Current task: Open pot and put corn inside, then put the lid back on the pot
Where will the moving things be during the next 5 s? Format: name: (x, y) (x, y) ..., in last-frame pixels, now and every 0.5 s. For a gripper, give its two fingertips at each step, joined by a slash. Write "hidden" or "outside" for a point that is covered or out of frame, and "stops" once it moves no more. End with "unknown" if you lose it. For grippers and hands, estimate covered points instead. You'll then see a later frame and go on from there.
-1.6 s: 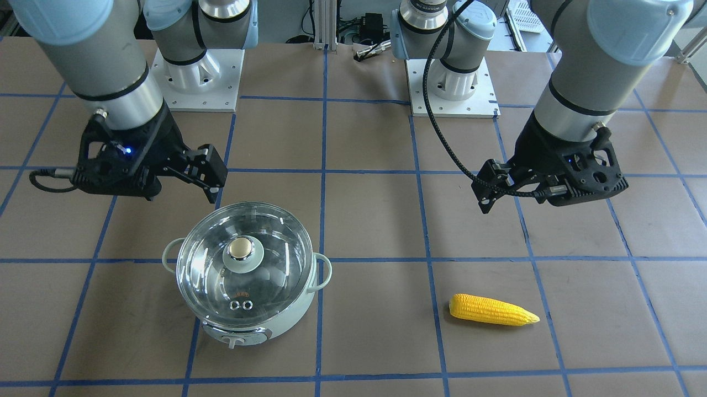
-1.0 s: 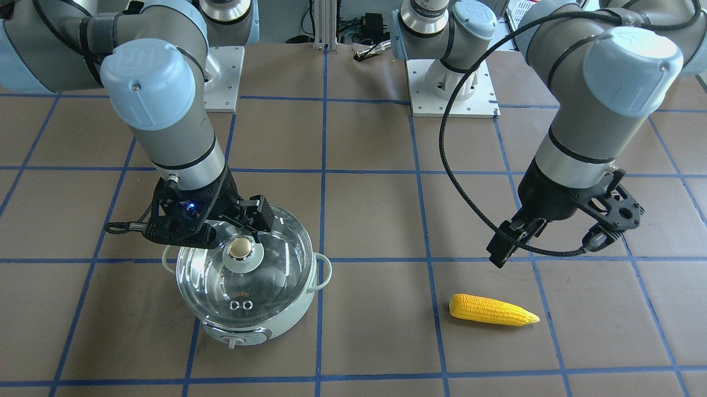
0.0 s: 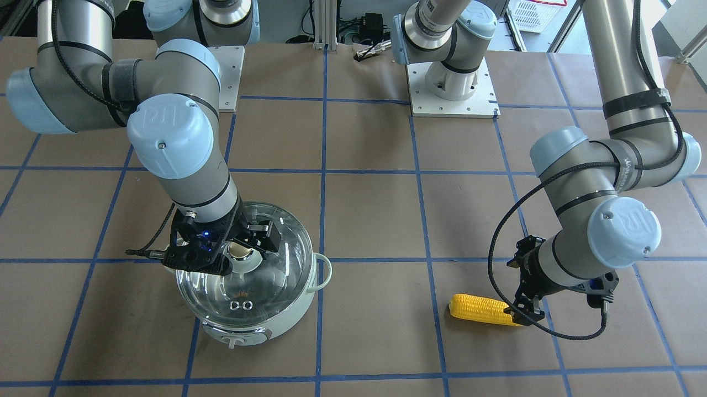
glass pot lid: (244, 261) (244, 261) (242, 261) (206, 252) (170, 243) (124, 231) (20, 204) (3, 193) stops
yellow corn cob: (493, 310) (493, 310) (493, 310) (497, 309) (502, 309) (502, 307) (474, 293) (369, 266) (303, 247) (266, 238) (254, 240)
robot's left gripper: (511, 268)/(509, 311) (502, 277)/(502, 320) (498, 287)/(499, 329) (494, 291)/(496, 332) (494, 304)/(495, 324) (506, 301)/(510, 321) (477, 290)/(479, 306) (369, 266)/(368, 281) (295, 241)/(292, 255) (268, 240)/(264, 253) (258, 241)/(254, 254)
robot's right gripper: (264, 253)/(217, 247) (263, 255)/(221, 249) (256, 256)/(229, 253) (254, 258)/(227, 255) (234, 250)/(205, 249) (139, 221)/(107, 222) (24, 193)/outside outside stops

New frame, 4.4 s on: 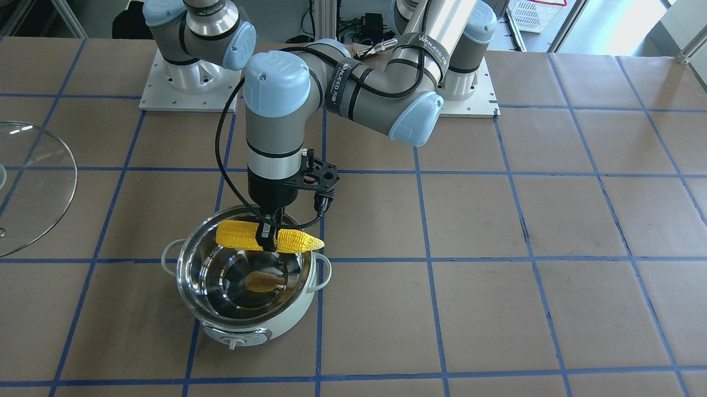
glass pot lid: (0, 191) (0, 191) (0, 190) (10, 196) (42, 214) (94, 232) (179, 251) (223, 258) (237, 259) stops
yellow corn cob: (268, 237) (257, 239) (250, 253) (248, 270) (247, 274) stops
robot's left gripper: (273, 238)/(270, 251) (259, 241)/(255, 254) (254, 231)/(243, 261) (256, 218)/(230, 249) (306, 227)/(265, 249) (412, 231)/(365, 247) (487, 199)/(431, 209) (509, 162)/(450, 169) (535, 168)/(476, 174) (554, 181)/(499, 186) (545, 182)/(491, 185)
robot's right gripper: outside outside outside (2, 184)/outside (29, 199)/outside (99, 222)/(66, 221) (194, 240)/(164, 237) (236, 252)/(208, 249) (246, 252)/(219, 249) (252, 256)/(226, 252) (257, 254)/(231, 251)

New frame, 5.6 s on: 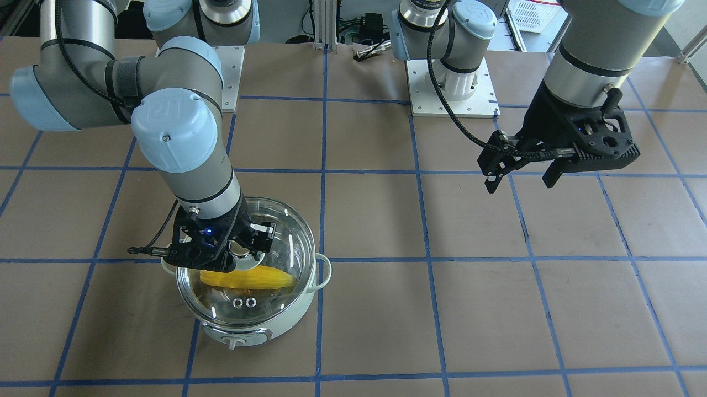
robot's left gripper: (544, 184)/(491, 189) (542, 187)/(489, 192) (541, 187)/(488, 191) (538, 179)/(485, 182) (517, 170)/(463, 171) (514, 168)/(460, 168) (513, 168)/(460, 169) (512, 169)/(459, 169) (513, 168)/(460, 169) (512, 172)/(459, 172) (512, 174)/(459, 174)
robot's right gripper: (257, 254)/(231, 251) (256, 254)/(230, 251) (255, 254)/(229, 252) (255, 255)/(228, 252) (263, 253)/(219, 249) (236, 240)/(180, 239) (192, 160)/(131, 161) (194, 139)/(133, 141) stops

